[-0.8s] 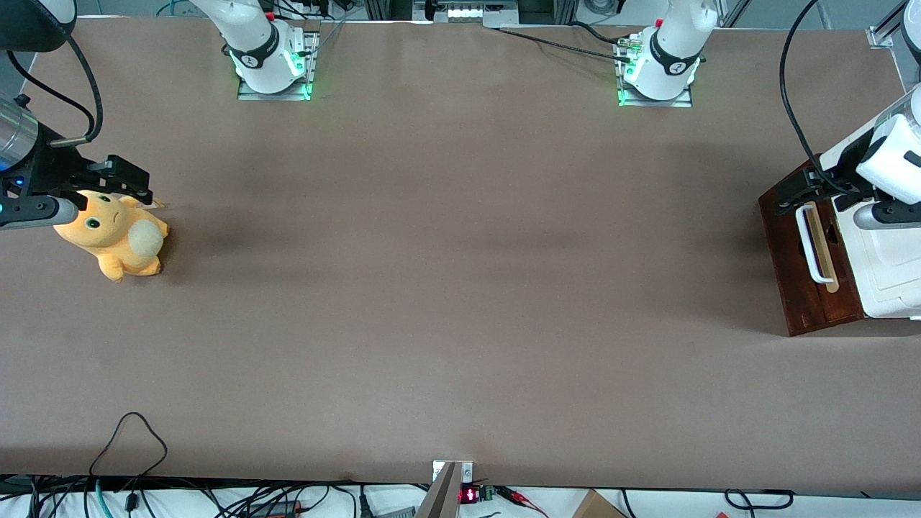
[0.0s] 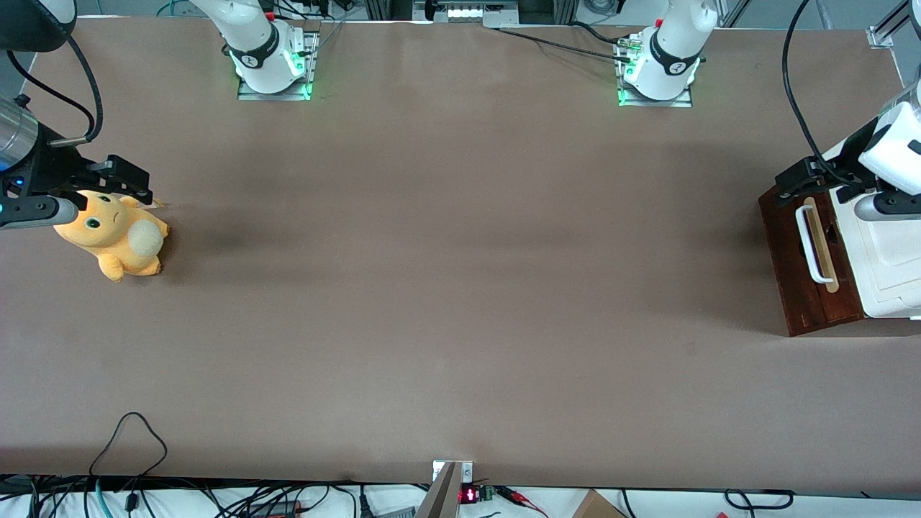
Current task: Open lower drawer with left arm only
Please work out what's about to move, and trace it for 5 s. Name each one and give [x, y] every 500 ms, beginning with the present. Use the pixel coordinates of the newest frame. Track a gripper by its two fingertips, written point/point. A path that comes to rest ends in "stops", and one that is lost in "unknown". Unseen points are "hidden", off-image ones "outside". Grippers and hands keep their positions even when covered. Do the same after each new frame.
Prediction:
gripper: [777, 201]/[835, 199] [773, 201]/[831, 199] [775, 209]/[841, 202] [752, 223]/[799, 205] [766, 237]/[800, 223] [796, 249]/[827, 237] [801, 245]/[823, 236] [805, 242]/[823, 235] [810, 240]/[823, 235] stops

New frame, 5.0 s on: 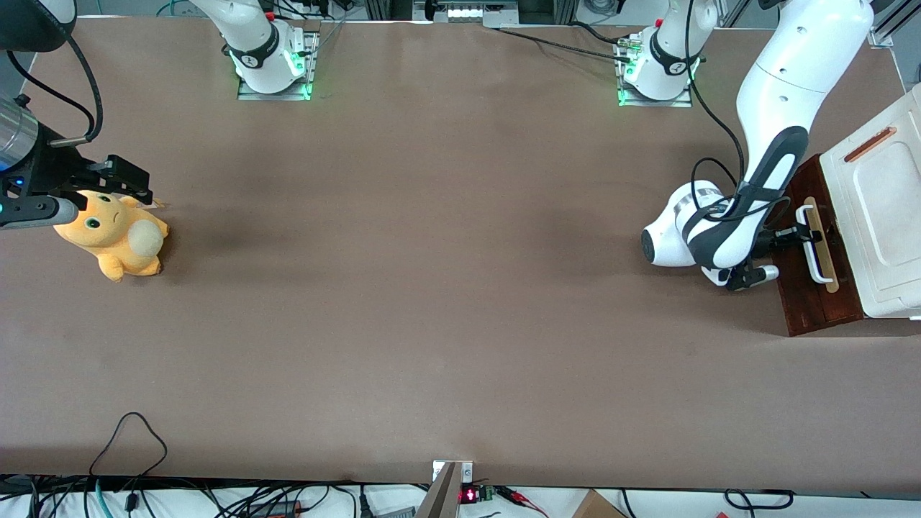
dark wooden lower drawer with white handle: [855, 246] [840, 246] [830, 246] [822, 246] [813, 247] [806, 248] stops
gripper: [814, 239]/[821, 236] [799, 242]/[805, 239] [786, 244]/[791, 241] [777, 245]/[783, 242] [770, 245]/[776, 243] [760, 247]/[766, 245] [729, 257]/[757, 245] [704, 251]/[756, 236] [716, 223]/[775, 214] [753, 201]/[812, 199] [758, 193]/[817, 193]

